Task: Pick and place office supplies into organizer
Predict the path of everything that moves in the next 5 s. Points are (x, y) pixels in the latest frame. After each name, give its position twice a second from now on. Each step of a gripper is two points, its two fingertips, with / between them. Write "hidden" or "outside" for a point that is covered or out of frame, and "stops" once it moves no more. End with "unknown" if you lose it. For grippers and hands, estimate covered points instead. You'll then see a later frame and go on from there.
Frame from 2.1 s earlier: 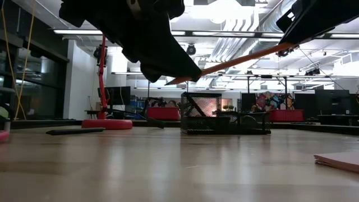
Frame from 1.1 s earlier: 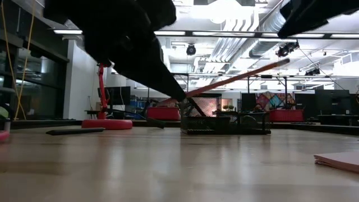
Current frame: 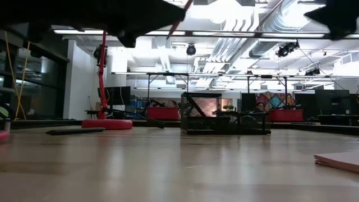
orange pencil: (184, 10) (195, 15) (213, 20) (228, 22) (231, 27) (233, 49) (223, 59) (213, 61) (212, 64) (212, 85) (206, 98)
robot's left gripper: (186, 2)/(186, 2) (196, 8)/(196, 8) (214, 18)/(214, 18) (228, 15)/(229, 15) (229, 19)/(230, 19) (175, 28)/(175, 19) (156, 10)/outside (157, 9)/outside (157, 12)/(154, 2) (164, 10)/(162, 0) (170, 12)/(168, 3)
robot's right gripper: outside/(304, 10) outside outside outside outside (250, 15)/(250, 15) (224, 37)/(224, 37) (207, 49)/(207, 49) (209, 55)/(209, 55) (206, 78)/(207, 78) (199, 54)/(200, 55)

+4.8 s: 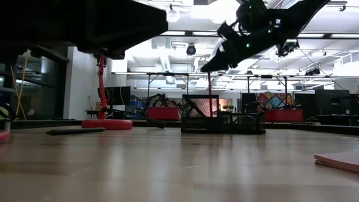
orange pencil: (210, 95) (200, 102) (194, 105) stops
robot's left gripper: (170, 9)/outside (170, 11)/(168, 4) (170, 4)/(168, 3) (182, 15)/(184, 11) (183, 34)/(183, 34) (181, 44)/(181, 46) (138, 78)/(138, 79) (106, 78)/(110, 81) (100, 83)/(105, 82) (103, 106)/(108, 104) (102, 120)/(103, 120)
robot's right gripper: (200, 70)/(202, 71) (198, 31)/(197, 37) (210, 34)/(211, 40) (244, 14)/(248, 22) (249, 29)/(256, 36) (258, 49)/(263, 56) (264, 59)/(266, 65) (260, 70)/(261, 71) (262, 74)/(261, 71) (270, 78)/(265, 77) (295, 74)/(284, 75)

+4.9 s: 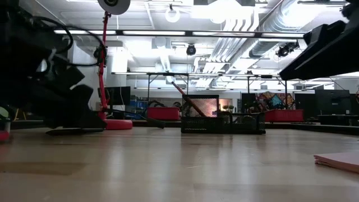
black pen: (76, 131) (78, 131) (87, 132) (98, 135) (99, 135) (98, 134) (103, 125) (123, 101) (142, 69) (157, 16) (159, 6)
robot's left gripper: (104, 118)/(105, 118) (103, 119)/(104, 119) (114, 120)/(114, 120) (132, 119)/(132, 119) (126, 108)/(127, 108) (113, 124)/(117, 125) (113, 130)/(113, 131) (135, 112)/(135, 112) (163, 54)/(164, 53) outside outside
robot's right gripper: (292, 75)/(281, 76) (296, 73)/(285, 75) (299, 74)/(286, 75) (299, 75)/(287, 76) (309, 76)/(294, 77) (313, 71)/(297, 73) (312, 71)/(296, 72) (297, 63)/(287, 66) (278, 41)/(273, 48) outside/(217, 17) outside

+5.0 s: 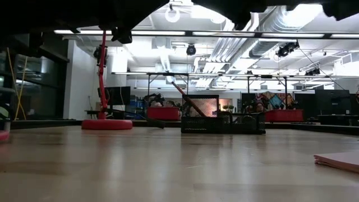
black pen: (159, 6) (159, 6) (159, 5) (163, 5) (176, 11) (189, 28) (201, 54) (211, 75) (211, 97) (211, 103) (211, 105)
robot's left gripper: outside outside outside outside (166, 29)/(163, 21) (156, 44)/(151, 37) (156, 45)/(151, 39) (156, 45)/(151, 39) (156, 46)/(151, 41) (155, 51)/(149, 47) (150, 65)/(143, 63)
robot's right gripper: outside outside outside outside outside (208, 3)/(208, 3) (205, 45)/(205, 45) (212, 67)/(212, 67) (211, 87)/(211, 87) (199, 80)/(203, 80) (195, 59)/(199, 61)

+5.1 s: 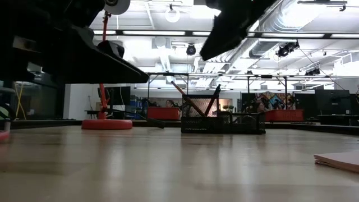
robot's left gripper: (149, 64)/(142, 61) (169, 33)/(164, 27) (175, 18)/(172, 14) (175, 19)/(171, 16) (174, 19)/(171, 17) (174, 23)/(171, 20) (174, 24)/(170, 21) (173, 27)/(169, 24) (173, 28)/(169, 26) stops
robot's right gripper: (200, 57)/(203, 60) (261, 58)/(266, 64) (320, 67)/(326, 81) (357, 104)/outside outside outside (345, 80)/(352, 79) (317, 72)/(318, 78) (334, 112)/(340, 116) (344, 134)/(354, 134) outside

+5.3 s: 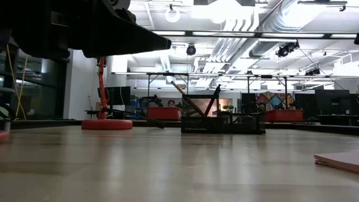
orange pencil: hidden hidden (358, 141) (356, 141) (333, 140) (326, 141) (324, 141) (325, 142) (327, 142) (324, 138) (316, 130)
robot's left gripper: (172, 29)/(169, 27) (172, 29)/(168, 26) (172, 28)/(168, 26) (172, 30)/(168, 28) (170, 36)/(166, 34) stops
robot's right gripper: outside outside outside outside (307, 139)/(308, 138) (295, 127)/(301, 128) (328, 103)/(333, 110) outside outside outside outside

